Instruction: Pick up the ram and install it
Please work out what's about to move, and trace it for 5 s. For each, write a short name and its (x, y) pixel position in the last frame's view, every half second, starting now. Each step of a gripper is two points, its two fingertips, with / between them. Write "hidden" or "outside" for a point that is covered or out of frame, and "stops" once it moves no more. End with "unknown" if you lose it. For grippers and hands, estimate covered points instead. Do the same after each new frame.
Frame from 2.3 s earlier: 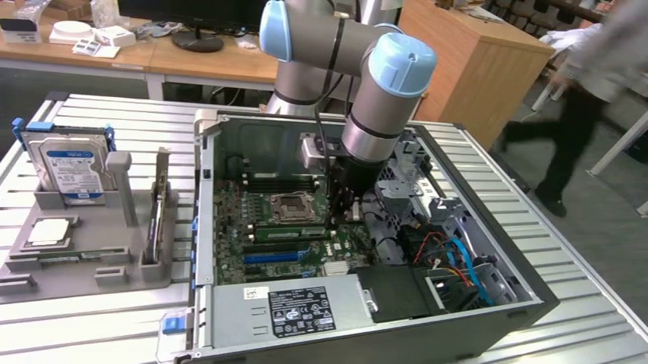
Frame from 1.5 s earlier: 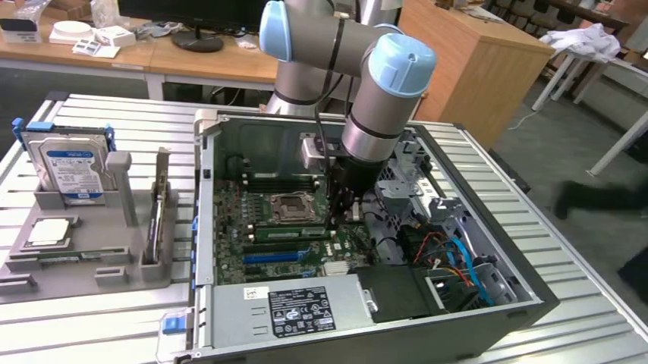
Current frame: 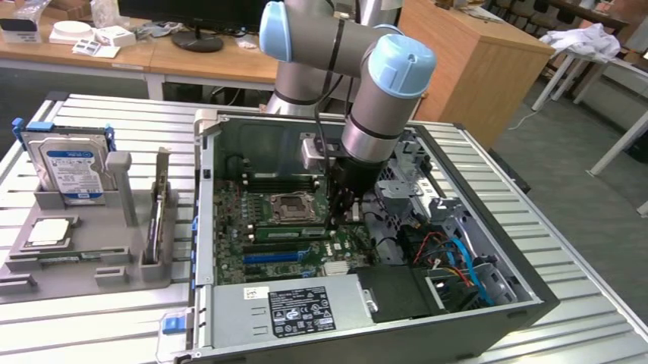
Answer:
gripper: (330, 228)/(330, 228) (330, 229)/(330, 229) (330, 228)/(330, 228) (331, 225)/(331, 225) (332, 221)/(332, 221) (333, 217)/(333, 218) (334, 215)/(334, 215) (334, 214)/(335, 215) (330, 215)/(331, 215) (323, 215)/(323, 215) (315, 215)/(315, 215)

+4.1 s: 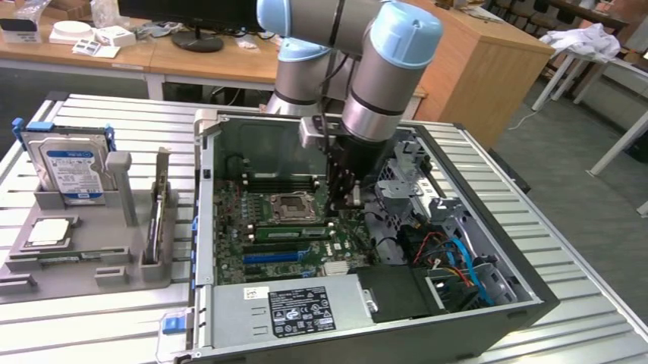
gripper: (329, 215)/(329, 215) (321, 215)/(322, 215) (313, 215)/(313, 215) (307, 215)/(307, 215) (300, 215)/(300, 215) (291, 215)/(291, 216) (289, 215)/(289, 216) stops

